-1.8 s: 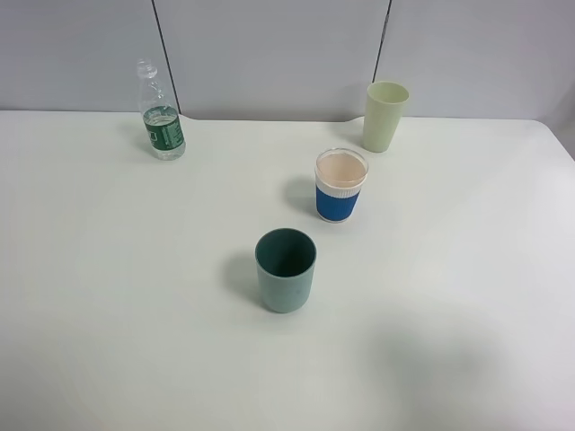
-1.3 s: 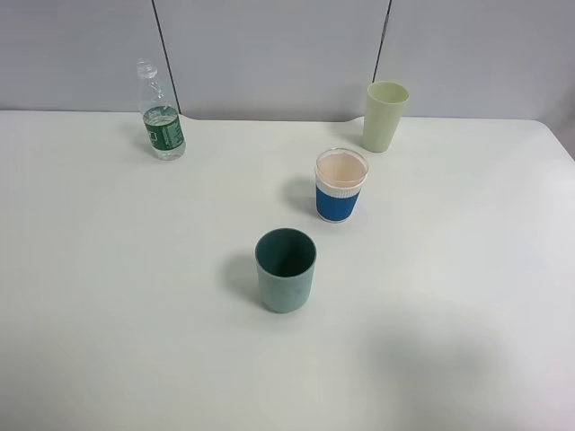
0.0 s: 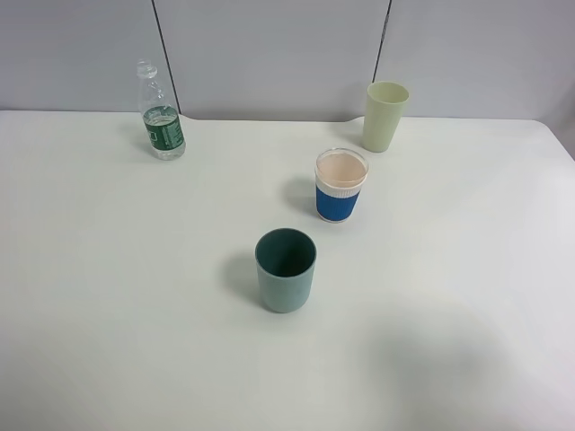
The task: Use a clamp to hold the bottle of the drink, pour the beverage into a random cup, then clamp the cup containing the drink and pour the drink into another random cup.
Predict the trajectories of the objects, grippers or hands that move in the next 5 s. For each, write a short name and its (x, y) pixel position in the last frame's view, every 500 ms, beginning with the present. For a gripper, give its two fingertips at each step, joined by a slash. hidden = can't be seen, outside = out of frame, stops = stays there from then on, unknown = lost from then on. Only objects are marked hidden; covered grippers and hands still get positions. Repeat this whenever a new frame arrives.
black robot gripper: outside outside outside outside outside outside (80, 176)/(41, 152) (113, 174)/(83, 154) (135, 169)/(95, 148) (157, 163)/(108, 142) (171, 151)/(118, 134)

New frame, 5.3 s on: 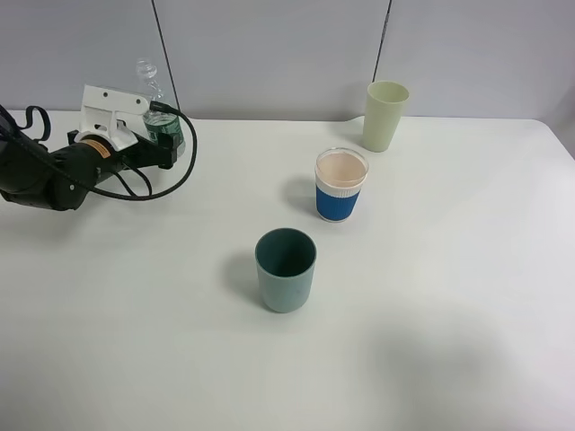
clear bottle with green label: (161, 115) (161, 115) (161, 115) (165, 115) (168, 107) (169, 88) (187, 88) (207, 90) (227, 92) (243, 98) (258, 104)
black robot gripper: (174, 141)/(122, 127) (183, 128)/(133, 118) (189, 122)/(145, 115) (191, 121)/(153, 116) (190, 115)/(156, 109) (189, 101)/(155, 93) (204, 105)/(171, 86) (221, 112)/(189, 80) (239, 118)/(207, 75) (250, 122)/(227, 74) (259, 124)/(247, 75)

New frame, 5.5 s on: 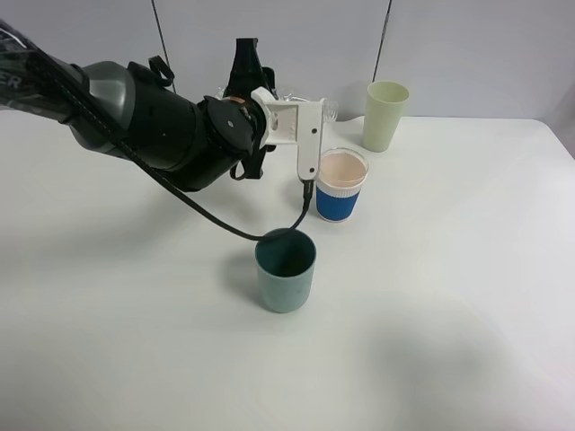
clear bottle with green label: (272, 110) (277, 106) (282, 102) (284, 98) (284, 95) (283, 93) (281, 90) (279, 85) (278, 83) (276, 77) (274, 73)
black robot gripper: (269, 127)/(267, 75) (273, 123)/(274, 74) (277, 120)/(282, 73) (279, 117)/(286, 71) (278, 115)/(285, 69) (277, 113)/(285, 67) (274, 109)/(285, 64) (271, 103)/(282, 59) (269, 100)/(281, 57) (267, 95)/(281, 52) (266, 90)/(281, 48)

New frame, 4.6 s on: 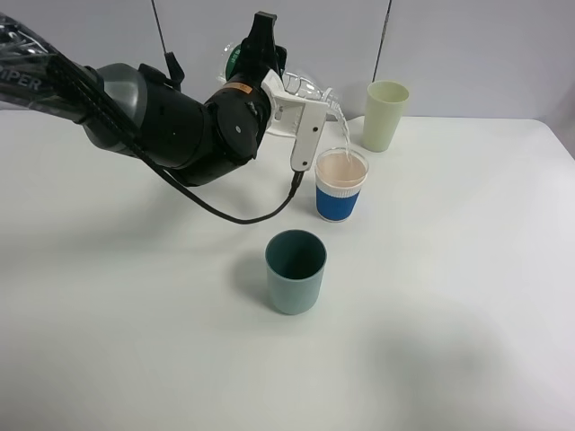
clear bottle with green label: (276, 76) (274, 72) (272, 68) (272, 65) (272, 61) (272, 56) (275, 50) (284, 43) (295, 38) (282, 34) (248, 30)
black robot gripper: (267, 94)/(281, 51) (265, 89)/(281, 47) (264, 85)/(281, 43) (263, 80)/(282, 40) (262, 75)/(284, 38) (261, 71)/(287, 36) (263, 64)/(292, 32) (271, 58)/(303, 27) (281, 53)/(314, 24) (272, 53)/(292, 16) (249, 54)/(242, 8)

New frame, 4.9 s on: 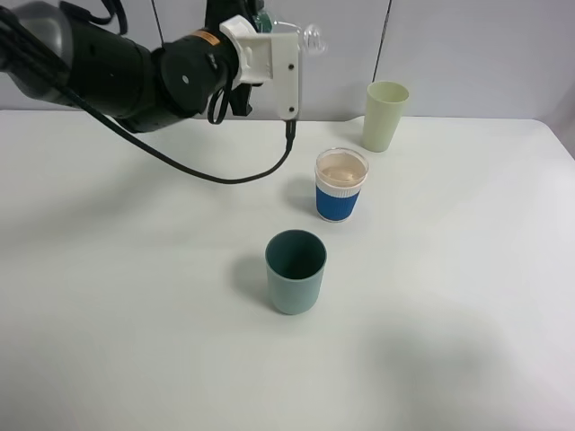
clear bottle with green label: (261, 31) (209, 27) (135, 45) (112, 68) (116, 101) (124, 119) stops
black robot gripper: (256, 56)/(257, 6) (227, 47)/(196, 15) (163, 48)/(119, 40) (137, 67)/(97, 66) (141, 105)/(102, 102) (149, 125)/(109, 121) (159, 127)/(107, 121) (136, 129)/(75, 124) (51, 58)/(10, 57) outside outside

